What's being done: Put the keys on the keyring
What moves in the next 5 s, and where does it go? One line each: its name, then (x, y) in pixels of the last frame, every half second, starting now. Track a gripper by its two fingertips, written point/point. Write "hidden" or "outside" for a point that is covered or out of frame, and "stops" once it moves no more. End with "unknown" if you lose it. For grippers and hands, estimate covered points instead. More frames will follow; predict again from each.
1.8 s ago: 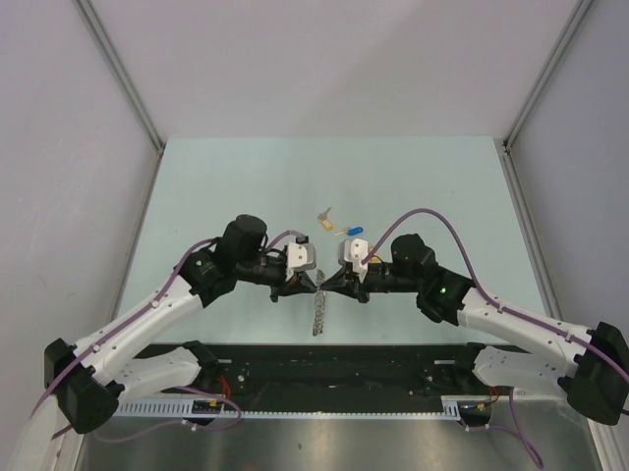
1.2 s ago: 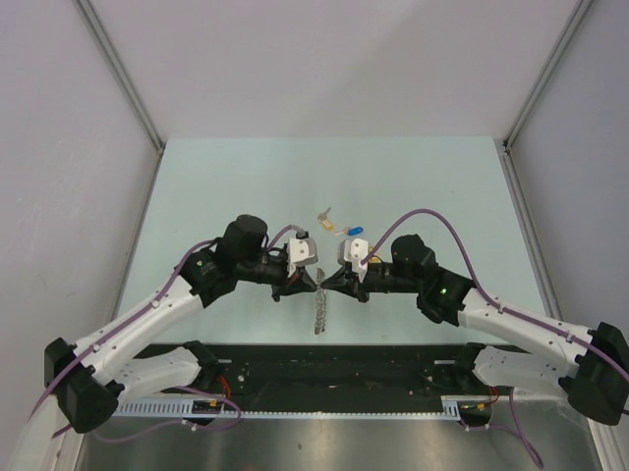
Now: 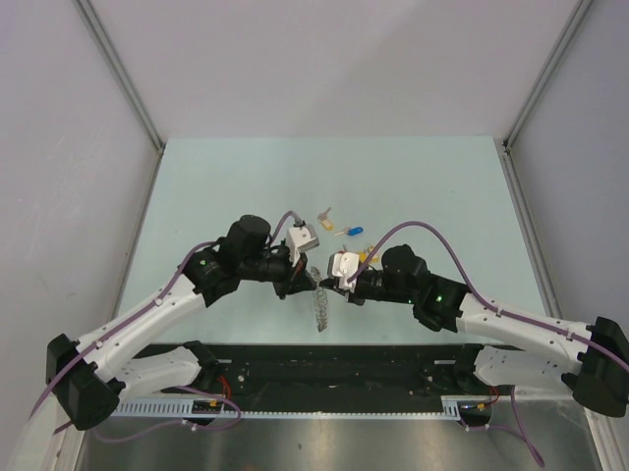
large metal keyring disc with wire loops: (318, 299) (318, 294) (317, 291) stops
robot's left gripper: (315, 286)/(315, 286) (316, 277)/(316, 277) (314, 276)/(314, 276) (313, 274)/(313, 274) stops
robot's right gripper: (320, 284)/(320, 284) (318, 289)/(319, 283) (322, 283)/(325, 272) (327, 278)/(330, 266) (322, 271)/(324, 264) (320, 270)/(321, 267) stops

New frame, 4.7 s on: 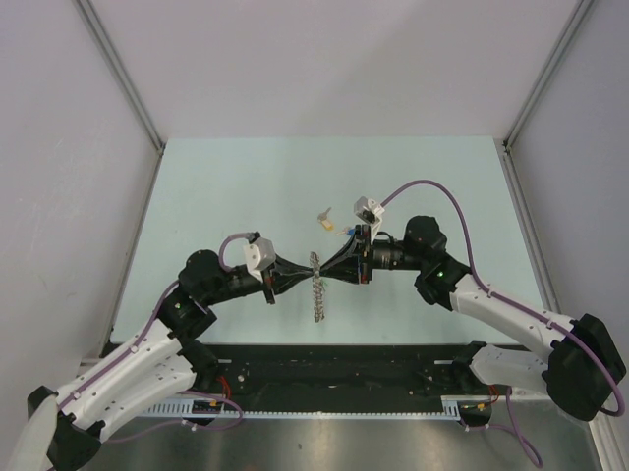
large metal keyring disc with wire loops: (317, 287) (317, 287) (317, 287) (317, 288) (329, 292) (333, 296) (329, 295) (324, 292) (320, 287) stops
robot's left gripper: (312, 271)/(312, 271) (313, 272)/(313, 272) (313, 272)/(313, 272) (310, 271)/(311, 275) (309, 264)/(314, 281) (319, 273)/(321, 281) (325, 278)/(326, 282) (326, 280)/(326, 280) (320, 271)/(320, 271) (314, 271)/(314, 271) (317, 275)/(317, 275)
robot's right gripper: (320, 271)/(320, 268) (319, 272)/(319, 266) (317, 270)/(318, 269) (320, 269)/(320, 269) (325, 267)/(325, 267) (326, 269)/(326, 269) (326, 269)/(326, 269) (325, 271)/(325, 271) (333, 264)/(333, 264) (335, 260)/(336, 257) (326, 270)/(327, 262)

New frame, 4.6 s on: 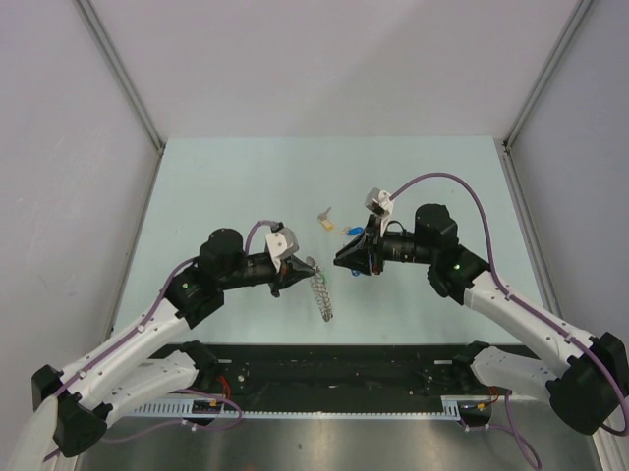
robot's left gripper: (314, 271)/(314, 271) (317, 275)/(317, 275) (318, 276)/(318, 276) (314, 274)/(314, 274) (312, 269)/(315, 281) (316, 266)/(320, 282) (320, 276)/(321, 282) (320, 279)/(320, 279) (312, 272)/(312, 272) stops
robot's right gripper: (334, 261)/(335, 256) (325, 271)/(326, 264) (323, 275)/(323, 273) (324, 272)/(324, 272) (327, 271)/(327, 271) (325, 274)/(325, 274) (324, 276)/(324, 276) (326, 273)/(326, 273) (330, 270)/(330, 270) (322, 273)/(323, 265) (318, 271)/(318, 271)

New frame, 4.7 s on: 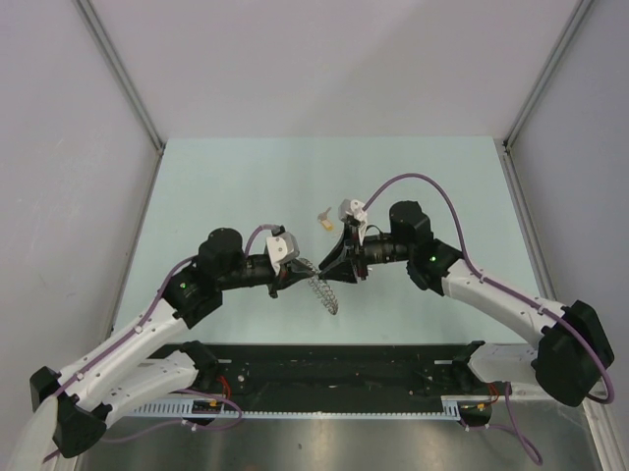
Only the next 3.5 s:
large metal keyring disc with wire loops: (317, 286) (323, 284) (328, 283) (376, 235) (435, 207) (456, 227) (458, 235) (458, 235)
key with green tag: (322, 284) (327, 278) (331, 273) hidden hidden (476, 263) stops
robot's left gripper: (313, 272)/(313, 272) (311, 272)/(311, 272) (298, 252)/(310, 276) (249, 234)/(280, 255) (221, 233)/(256, 241) (211, 232)/(247, 238) (181, 230)/(219, 232) (153, 239)/(191, 234)
robot's right gripper: (319, 274)/(319, 267) (319, 272)/(319, 272) (325, 268)/(325, 268) (379, 213)/(379, 213) (458, 183)/(458, 183) (481, 244)/(487, 250) (488, 211)/(512, 231) (471, 206)/(499, 220)

